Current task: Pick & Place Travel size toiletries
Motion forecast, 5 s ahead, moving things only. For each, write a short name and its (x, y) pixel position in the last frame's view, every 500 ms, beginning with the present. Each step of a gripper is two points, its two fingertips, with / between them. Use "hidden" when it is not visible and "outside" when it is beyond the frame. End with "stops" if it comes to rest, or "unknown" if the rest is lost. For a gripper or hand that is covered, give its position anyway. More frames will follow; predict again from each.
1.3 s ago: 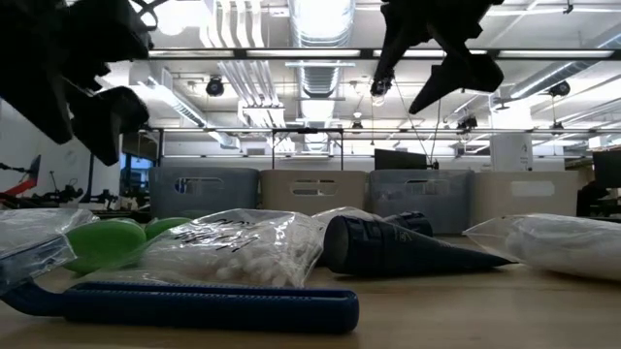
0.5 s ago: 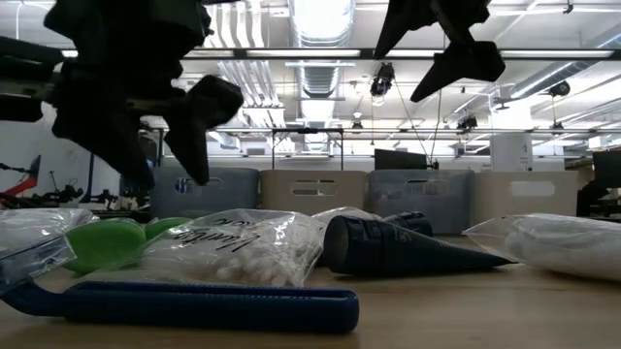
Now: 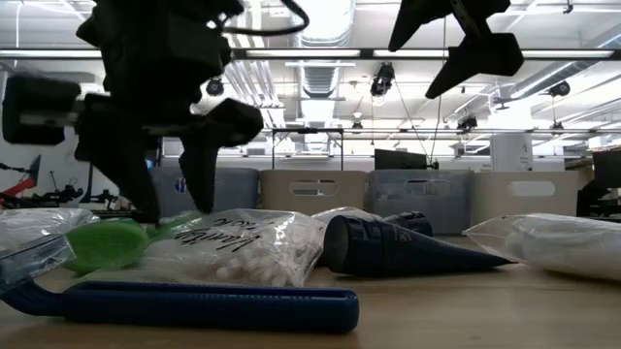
green soap bar: (179, 230) (190, 199) (202, 169) (213, 139) hidden hidden hidden hidden hidden hidden hidden
robot's left gripper: (206, 218)/(159, 225) (193, 243)/(154, 250) (209, 127)/(190, 128) (214, 145)/(227, 138) (215, 165)/(238, 148) (221, 60)/(219, 17) (181, 28)/outside (139, 127)/(36, 65) (167, 228)/(44, 225) (137, 313)/(50, 347) (109, 328)/(86, 338)
robot's right gripper: (394, 53)/(429, 96) (404, 56)/(435, 95) (399, 60)/(427, 92) (391, 64)/(420, 91) (390, 61)/(421, 92) (393, 55)/(427, 93) (427, 24)/(454, 79) (428, 27)/(458, 77) (430, 27)/(461, 75) (432, 23)/(463, 76) (431, 20)/(464, 78)

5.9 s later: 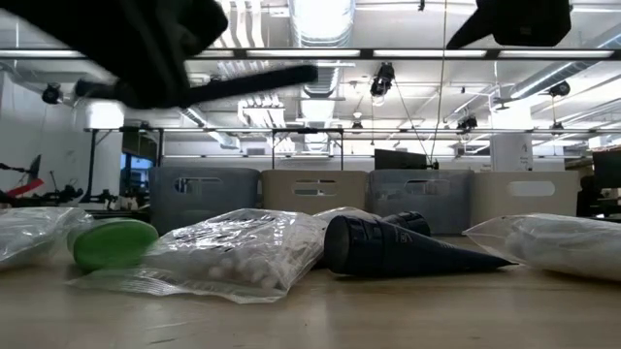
blue disposable razor: (194, 90) hidden hidden hidden hidden hidden hidden hidden hidden (318, 3) (340, 32)
robot's left gripper: (188, 100)/(181, 98) (249, 35)/(250, 28) outside outside outside outside outside outside outside outside outside
robot's right gripper: outside/(450, 46) outside/(430, 26) outside outside outside outside outside outside outside outside (336, 27)/(339, 31)

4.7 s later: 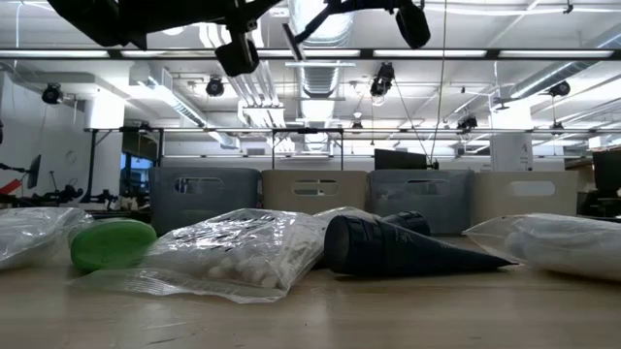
blue disposable razor: (328, 13) (349, 44) (385, 72) (439, 97) (484, 122) (496, 148) (506, 162) hidden hidden hidden hidden
robot's left gripper: outside outside (295, 3)/outside (295, 12)/outside (295, 13)/outside (293, 29)/(292, 2) (293, 40)/(293, 14) (294, 43)/(293, 18) (275, 95)/(279, 72) (234, 114)/(233, 88) (174, 121)/(160, 92)
robot's right gripper: (326, 6)/(328, 11) (344, 38)/(347, 41) (381, 65)/(384, 68) (436, 83)/(439, 85) (475, 110)/(478, 111) (484, 142)/(488, 143) (501, 168)/(506, 168) (489, 173)/(507, 173) (482, 170)/(510, 172) (478, 168)/(512, 171) (472, 165)/(512, 170)

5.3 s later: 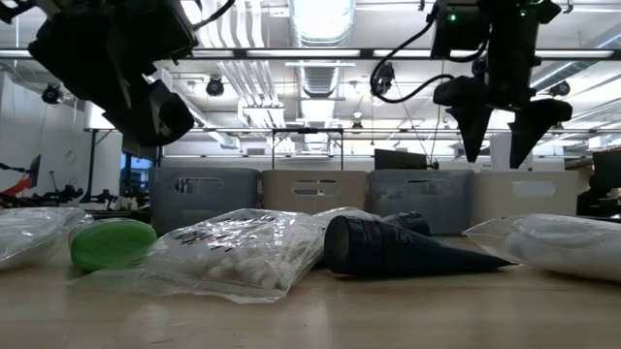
green soap bar: (115, 245) (115, 245) (115, 245) (116, 244) (118, 242) (143, 212) (193, 152) (238, 103) hidden hidden hidden
robot's left gripper: (149, 136)/(125, 112) (116, 126)/(79, 101) (113, 178)/(69, 167) (163, 204)/(94, 207) (144, 269)/(60, 293) (145, 244)/(118, 251) (224, 151)/(232, 141) (241, 114)/(253, 105) (213, 177)/(228, 171) (217, 186)/(239, 175) (240, 131)/(254, 109)
robot's right gripper: (472, 162)/(513, 169) (475, 160)/(510, 167) (483, 159)/(509, 165) (492, 157)/(511, 163) (493, 159)/(510, 164) (499, 167)/(519, 171) (495, 167)/(517, 171) (490, 167)/(516, 170) (490, 167)/(516, 171) (491, 167)/(515, 171) (480, 163)/(501, 169)

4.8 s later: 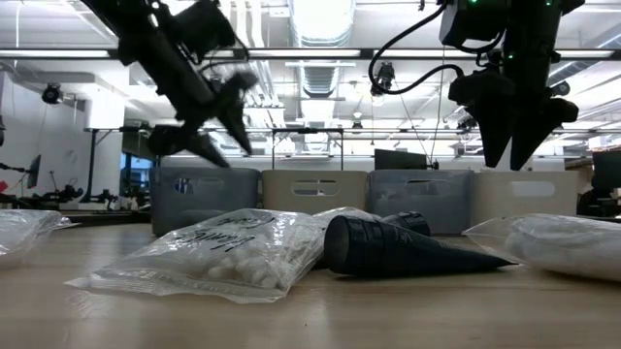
robot's left gripper: (230, 167)/(250, 151) (237, 115)/(248, 91) (232, 112)/(243, 86) (223, 117)/(231, 91) (221, 119)/(228, 94) stops
robot's right gripper: (492, 167)/(514, 171) (443, 132)/(461, 150) (451, 155)/(448, 170) (454, 177)/(445, 197) (441, 184)/(428, 192) (431, 172)/(425, 175) (432, 174)/(395, 183) (429, 177)/(385, 185) (426, 188)/(385, 194) (433, 222)/(392, 221) (416, 243)/(381, 234)

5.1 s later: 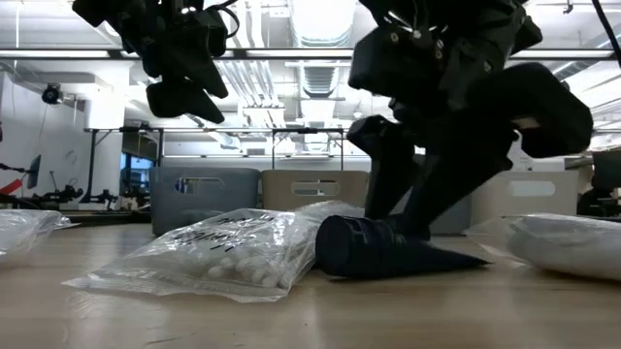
dark blue toiletry tube: (366, 238) (363, 238) (349, 214) (341, 134) (378, 126) (411, 168) (415, 220) stops
clear bag of cotton swabs: (215, 256) (213, 256) (178, 247) (150, 249) (146, 251) stops
robot's right gripper: (405, 234)/(373, 226) (415, 249)/(394, 243) (392, 226)/(378, 224) (390, 151)/(386, 160) (406, 88)/(417, 95) (407, 173)/(431, 180) (363, 92)/(385, 111) outside/(350, 36) (382, 27)/(363, 80) (389, 112)/(361, 150) (405, 178)/(344, 195)

